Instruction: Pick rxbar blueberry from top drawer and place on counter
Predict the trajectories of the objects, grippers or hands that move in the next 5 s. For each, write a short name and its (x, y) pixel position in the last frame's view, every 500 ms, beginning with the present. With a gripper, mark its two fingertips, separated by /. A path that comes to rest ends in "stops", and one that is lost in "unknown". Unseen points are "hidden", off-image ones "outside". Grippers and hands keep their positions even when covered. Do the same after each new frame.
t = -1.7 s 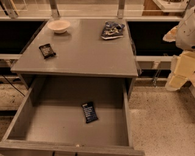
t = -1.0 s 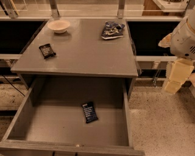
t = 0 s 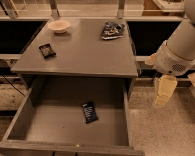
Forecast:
robot gripper with yellow fingers: (157, 106)/(145, 63) (151, 106)/(138, 60) (146, 107)/(132, 59) (142, 108)/(126, 59) (135, 110)/(119, 63) (126, 111)/(112, 68) (117, 113)/(105, 73) (115, 114)/(103, 74) (111, 116)/(100, 77) (106, 118)/(96, 81) (102, 120)/(93, 86)

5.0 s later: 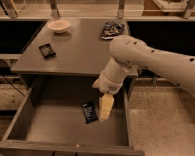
robot gripper with yellow fingers: (102, 120)/(93, 86) (101, 123)/(92, 91) (99, 124)/(91, 93) (98, 124)/(91, 93) (96, 124)/(90, 93) (94, 126)/(89, 94) (92, 127)/(89, 94) (90, 126)/(89, 94) (88, 127)/(88, 96) (87, 127)/(86, 97) (87, 128)/(86, 98)

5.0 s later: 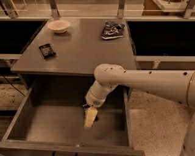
blue rxbar blueberry bar: (90, 112) (90, 112) (90, 112) (90, 114) (94, 119) (95, 120) (96, 121) (96, 120) (94, 118) (93, 116) (93, 116)
robot gripper with yellow fingers: (87, 128)/(86, 98) (86, 130)/(86, 100) (85, 131)/(85, 101) (84, 131)/(84, 104) (83, 125)/(82, 112) (84, 121)/(83, 116) (84, 120)/(83, 117) (84, 118)/(83, 115) (85, 113)/(84, 111) (87, 110)/(85, 108) (90, 105)/(88, 103)

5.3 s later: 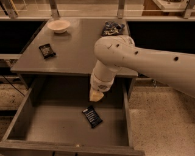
robot gripper with yellow fingers: (93, 101)/(91, 99) (93, 101)/(91, 99) (95, 110)/(93, 93) (98, 119)/(94, 87) (100, 122)/(96, 87) (101, 124)/(97, 90) (101, 125)/(97, 92) (99, 126)/(95, 92) (97, 127)/(92, 92) (96, 127)/(90, 92) (94, 128)/(87, 93)

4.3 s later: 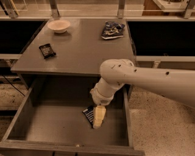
robot gripper with yellow fingers: (96, 127)/(90, 92) (95, 128)/(88, 93) (94, 128)/(86, 94) (93, 128)/(84, 95) (95, 132)/(85, 99) (96, 134)/(86, 103) (93, 131)/(86, 106) (91, 128)/(85, 108) (89, 125)/(85, 110) (90, 124)/(86, 110) (90, 118)/(86, 113)

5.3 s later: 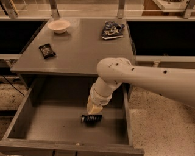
robot gripper with yellow fingers: (90, 114)/(88, 110) (89, 112)/(87, 109) (89, 112)/(87, 109) (90, 114)/(87, 107) (94, 121)/(85, 98) (97, 127)/(84, 92) (97, 131)/(84, 96) (98, 133)/(84, 99) (98, 134)/(85, 102) (98, 136)/(84, 105) (96, 135)/(85, 109)

